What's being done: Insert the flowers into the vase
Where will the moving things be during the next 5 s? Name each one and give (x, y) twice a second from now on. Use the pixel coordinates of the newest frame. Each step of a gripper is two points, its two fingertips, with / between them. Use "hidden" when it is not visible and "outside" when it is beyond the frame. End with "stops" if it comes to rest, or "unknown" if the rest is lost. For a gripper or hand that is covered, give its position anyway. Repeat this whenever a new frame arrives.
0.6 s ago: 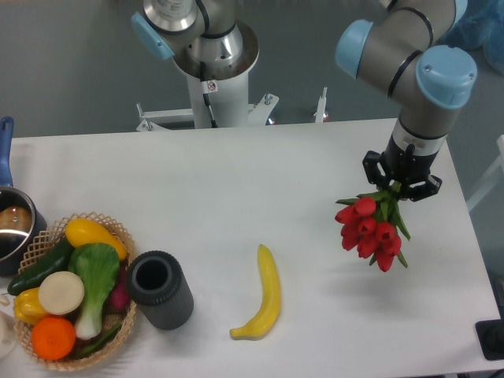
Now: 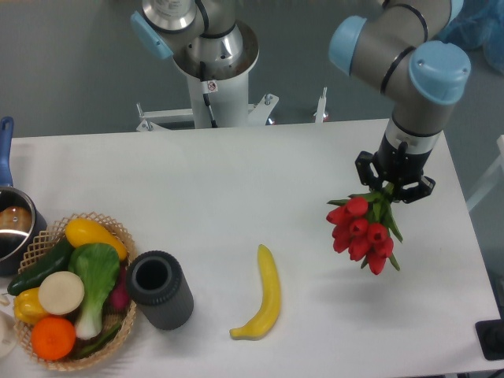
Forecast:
red tulip bouquet: (364, 230) (307, 210) (236, 205) (164, 216) (125, 223) (107, 230) (90, 238) (88, 252) (101, 264) (116, 279) (128, 279)
gripper: (381, 204)/(381, 204) (332, 200)/(332, 200) (263, 209)/(263, 209) (178, 232)/(177, 231) (134, 235)/(132, 233) (114, 247)/(111, 242) (109, 260)/(107, 256) (105, 270)/(102, 263) (117, 276)/(111, 267) (135, 288)/(128, 277) (147, 297)/(133, 275)

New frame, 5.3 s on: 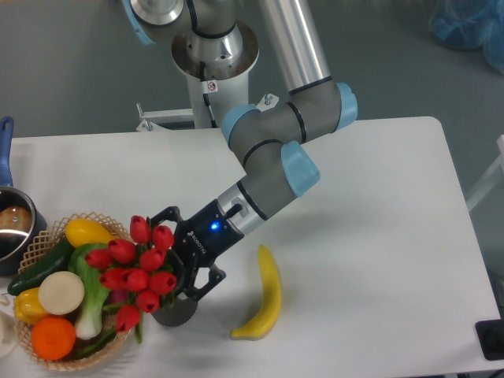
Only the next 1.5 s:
gripper: (161, 302)/(132, 259) (201, 282)/(167, 243) (271, 258)/(228, 229) (356, 239)/(311, 220)

